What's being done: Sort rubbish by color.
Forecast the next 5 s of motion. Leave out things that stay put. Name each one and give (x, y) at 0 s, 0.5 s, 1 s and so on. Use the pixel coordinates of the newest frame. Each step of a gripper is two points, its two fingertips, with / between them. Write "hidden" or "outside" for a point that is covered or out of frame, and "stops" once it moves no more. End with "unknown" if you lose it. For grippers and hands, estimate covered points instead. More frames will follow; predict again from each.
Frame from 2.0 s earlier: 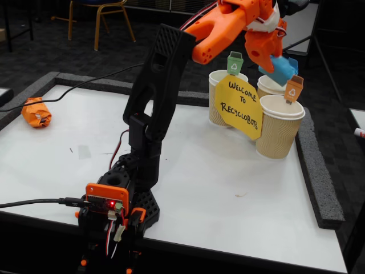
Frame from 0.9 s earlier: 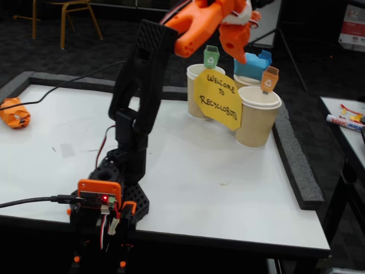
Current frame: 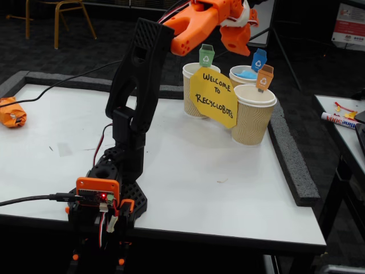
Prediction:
crumpled blue paper: (247, 77) (239, 74) (236, 75) (253, 80) (262, 82) (262, 82) (262, 82) (262, 82) (261, 82) (236, 85) (237, 85)
crumpled orange paper: (11, 112) (5, 113) (2, 118) (13, 119) (19, 119) (19, 119) (19, 119) (19, 119) (19, 120) (1, 137) (1, 134)
orange robot gripper: (249, 55)/(257, 27) (226, 32)/(229, 18) (194, 41)/(195, 32) (201, 59)/(201, 50) (183, 70)/(184, 58) (140, 81)/(139, 68) (95, 96)/(90, 83) (69, 103)/(66, 94) (64, 116)/(61, 108) (25, 129)/(18, 121) (7, 143)/(1, 131)

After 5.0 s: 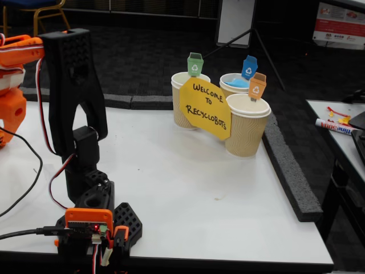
crumpled blue paper: (237, 85) (246, 84) (245, 84) (245, 83) (245, 83) (249, 85) (258, 87) (267, 89) (281, 92) (298, 95) (314, 97)
crumpled orange paper: (1, 134) (1, 134) (3, 117) (6, 101) (14, 80) (34, 62) hidden hidden hidden hidden (254, 59)
orange robot gripper: (7, 143)/(1, 131) (3, 146)/(0, 134) (6, 130)/(0, 118) (8, 115)/(0, 103) (13, 94)/(7, 79) (49, 72)/(43, 53) (87, 66)/(83, 47) (122, 62)/(125, 44) (159, 63)/(166, 44) (199, 68)/(204, 46) (238, 73)/(243, 48)

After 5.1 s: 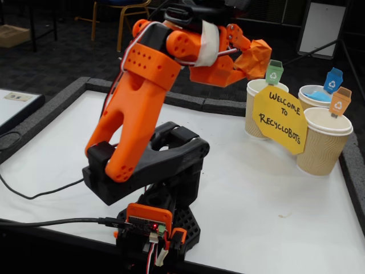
crumpled blue paper: (318, 98) (329, 99) (336, 100) (337, 100) hidden hidden (332, 94) stops
crumpled orange paper: (254, 59) (279, 67) (314, 80) (339, 94) (348, 98) (347, 97) hidden hidden hidden hidden hidden
orange robot gripper: (246, 74)/(251, 49) (272, 79)/(276, 54) (307, 91)/(314, 68) (332, 105)/(342, 84) (338, 109)/(349, 86) (333, 109)/(346, 88) (327, 109)/(338, 96) (305, 93)/(310, 82) (278, 81)/(280, 72) (242, 77)/(244, 67) (200, 80)/(201, 69)

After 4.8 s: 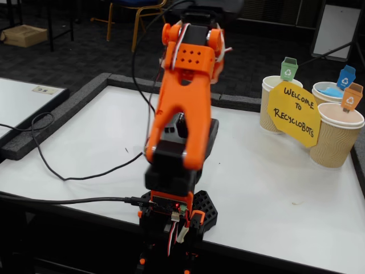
orange robot gripper: (216, 77)/(219, 66) (175, 86)/(173, 74) (169, 87)/(166, 76) (179, 86)/(177, 75) (232, 94)/(233, 85) (260, 100)/(262, 91) (269, 88)/(271, 78) (269, 75)/(270, 66) (255, 86)/(256, 77) (235, 108)/(237, 99) (219, 127)/(220, 119)

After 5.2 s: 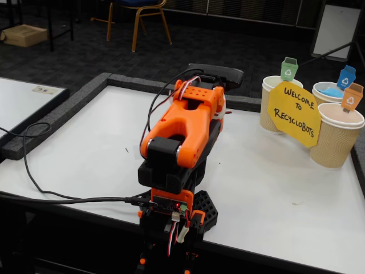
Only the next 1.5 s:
orange robot gripper: (217, 132)/(218, 123) (215, 137)/(217, 128) (214, 142)/(216, 133) (214, 142)/(216, 133)

